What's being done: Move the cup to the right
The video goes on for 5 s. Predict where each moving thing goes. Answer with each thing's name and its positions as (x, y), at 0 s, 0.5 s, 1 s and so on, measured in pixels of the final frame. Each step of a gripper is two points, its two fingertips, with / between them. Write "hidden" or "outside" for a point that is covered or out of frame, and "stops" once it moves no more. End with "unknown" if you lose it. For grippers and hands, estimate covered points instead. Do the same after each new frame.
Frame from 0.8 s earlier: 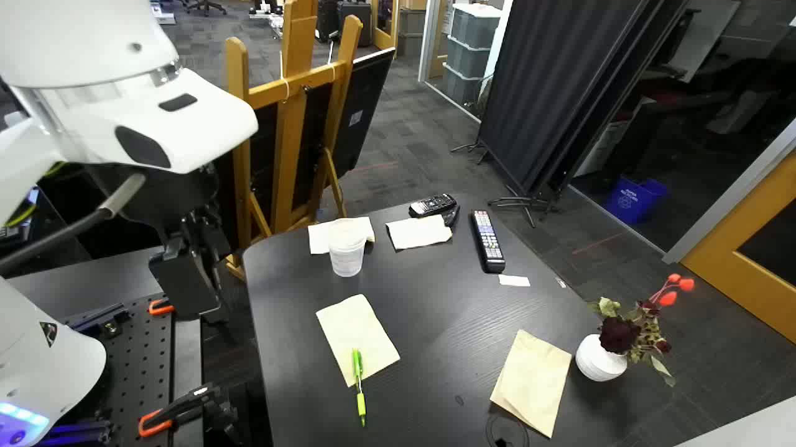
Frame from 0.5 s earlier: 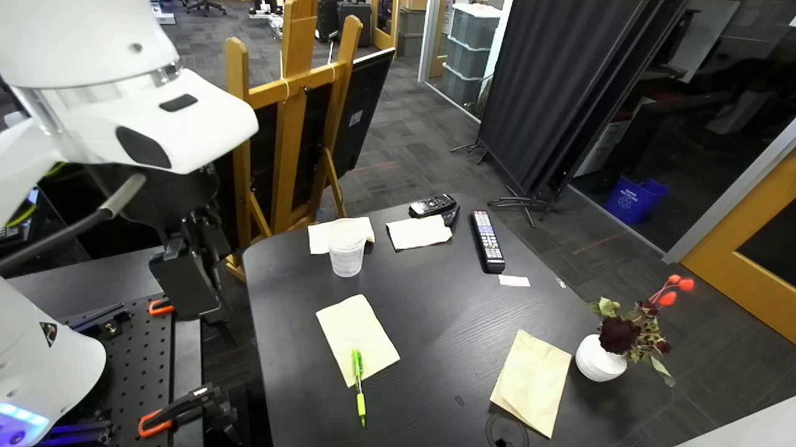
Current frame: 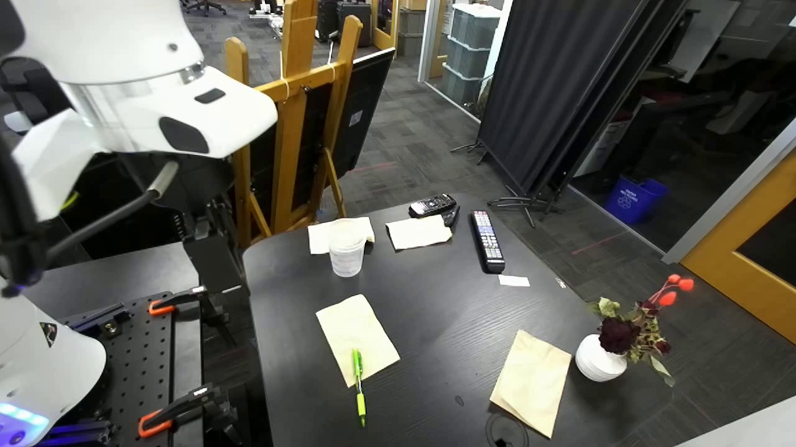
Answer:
translucent plastic cup: (347, 250) (347, 250) (347, 250) (347, 250) (347, 250) (347, 250) (347, 250) (349, 251) (361, 265) (388, 308) (414, 352)
gripper: (243, 294)/(233, 243) (295, 250)/(274, 214) (323, 249)/(302, 219) (340, 249)/(323, 221) (354, 256)/(341, 229) (359, 269)/(347, 242) (357, 266)/(351, 250) (354, 257)/(353, 255) (367, 263)/(366, 261) (400, 305)/(400, 303) (410, 380)/(411, 376)

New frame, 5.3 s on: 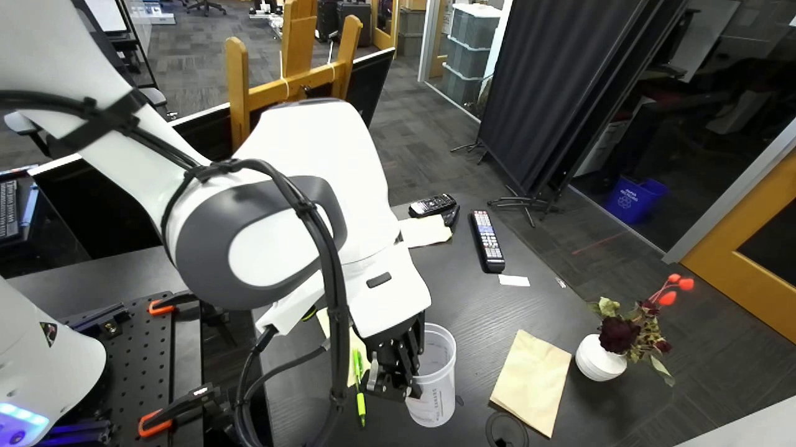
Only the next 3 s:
translucent plastic cup: (428, 375) (430, 389) (429, 395) (432, 396) (433, 400) stops
gripper: (415, 393)/(416, 389) (416, 407)/(417, 404) (409, 417)/(411, 413) (405, 415)/(416, 398) (419, 405)/(444, 358) (429, 352)/(447, 298) (406, 337)/(423, 284)

